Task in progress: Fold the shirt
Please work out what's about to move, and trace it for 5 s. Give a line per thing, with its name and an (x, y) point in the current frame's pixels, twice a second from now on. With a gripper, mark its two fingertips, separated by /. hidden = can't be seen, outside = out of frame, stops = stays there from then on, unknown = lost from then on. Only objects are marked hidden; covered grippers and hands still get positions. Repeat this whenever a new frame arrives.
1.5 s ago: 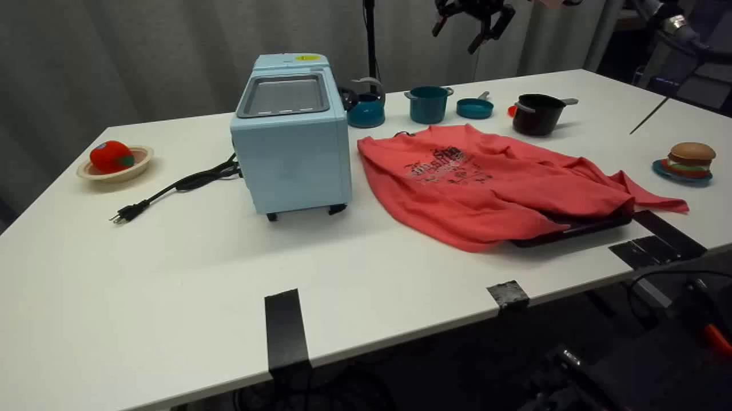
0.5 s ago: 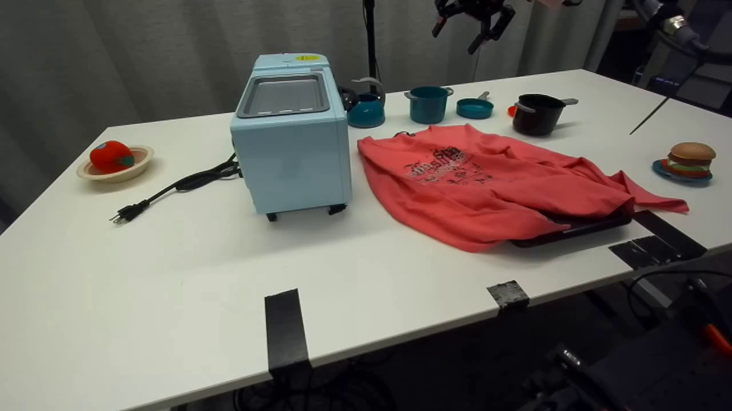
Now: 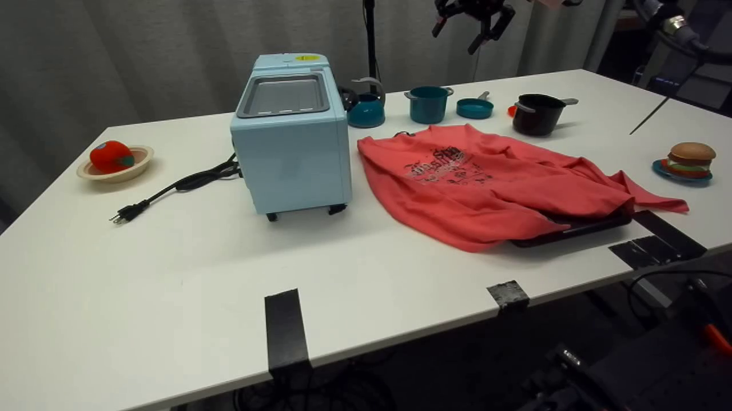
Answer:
gripper: (469, 53)/(436, 37) (469, 53)/(436, 37) (469, 53)/(436, 37) (469, 53)/(436, 37) (473, 57)/(440, 43) (515, 60)/(480, 53) (569, 62)/(531, 59) (584, 68)/(546, 65) (586, 72)/(547, 70) (616, 98)/(576, 96) (626, 141)/(587, 138)

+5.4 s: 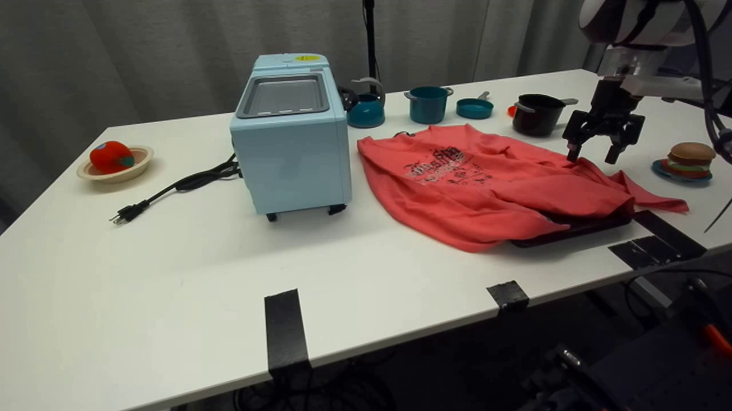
red long-sleeved shirt: (495, 185) (495, 185) (496, 183) (493, 181) (487, 182) (481, 183) (478, 186) stops
gripper: (610, 163)/(575, 162) (584, 172)/(560, 173) (571, 156)/(566, 156) (555, 126)/(554, 126) (499, 111)/(498, 111) (449, 107)/(449, 107) (419, 103)/(417, 103) (434, 110)/(416, 106) (466, 129)/(441, 118) (493, 142)/(470, 129) (493, 142)/(470, 129)

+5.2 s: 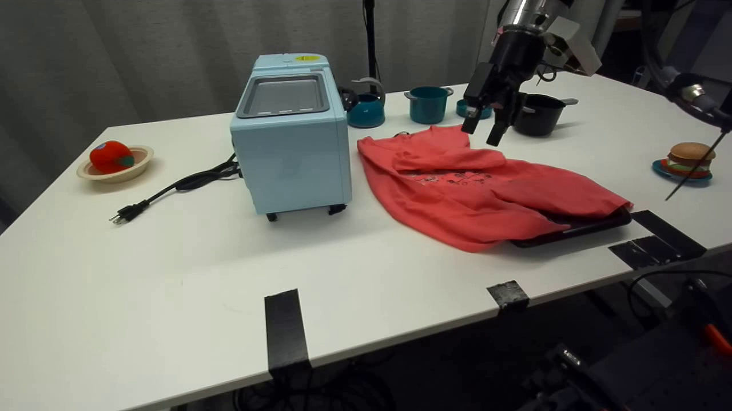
red long-sleeved shirt: (478, 188) (478, 188) (478, 188) (478, 188) (480, 190) (480, 189) (478, 188) (476, 184) (474, 176) (472, 168) (475, 169)
gripper: (493, 146)/(470, 135) (501, 182)/(485, 183) (530, 202)/(521, 213) (546, 224)/(539, 237) (549, 240)/(547, 246) (543, 236)/(543, 236) (504, 218)/(504, 218) (447, 157)/(447, 158) (421, 85)/(421, 85) (433, 30)/(433, 31) (479, 16)/(479, 17)

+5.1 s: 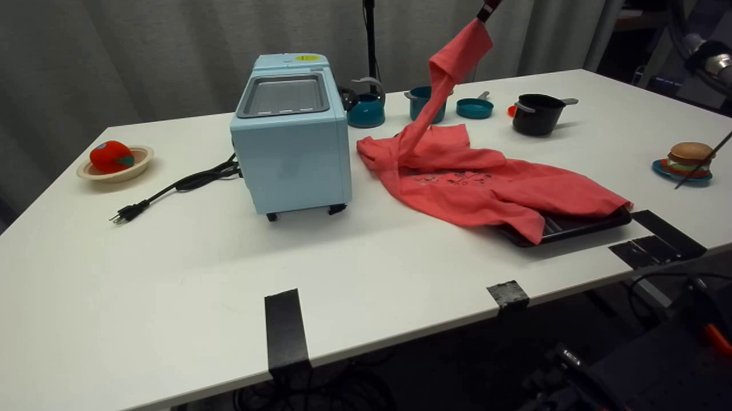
red long-sleeved shirt: (476, 169) (481, 181) (482, 182) (482, 182) (482, 182) (482, 182) (482, 182) (480, 182) (479, 182) (472, 181) (455, 178)
gripper: (483, 17)/(482, 19) (499, 37)/(487, 50) (511, 59)/(495, 73) (526, 97)/(513, 110) (551, 146)/(540, 160) (573, 174)/(566, 189) (575, 198)/(572, 215) (566, 202)/(565, 219) (556, 204)/(556, 210) (539, 209)/(539, 212) (496, 183)/(495, 186)

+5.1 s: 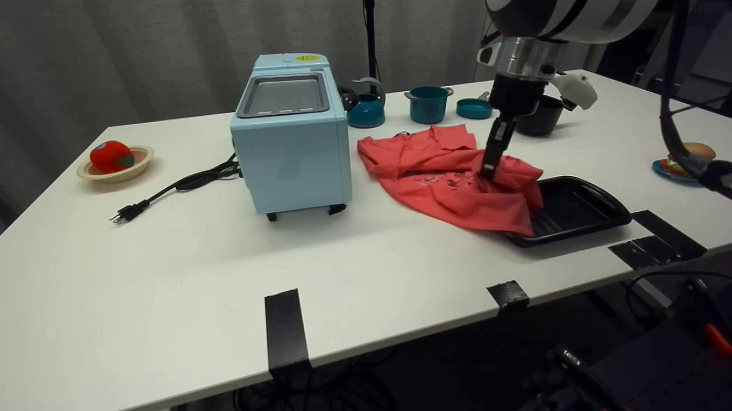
red long-sleeved shirt: (453, 178) (429, 164) (420, 146) (419, 151) stops
gripper: (488, 177)/(487, 179) (433, 125)/(431, 127) (413, 94)/(411, 96) (418, 73)/(407, 81) (429, 56)/(406, 76) (444, 59)/(420, 77) (463, 55)/(440, 71) (490, 31)/(466, 44) stops

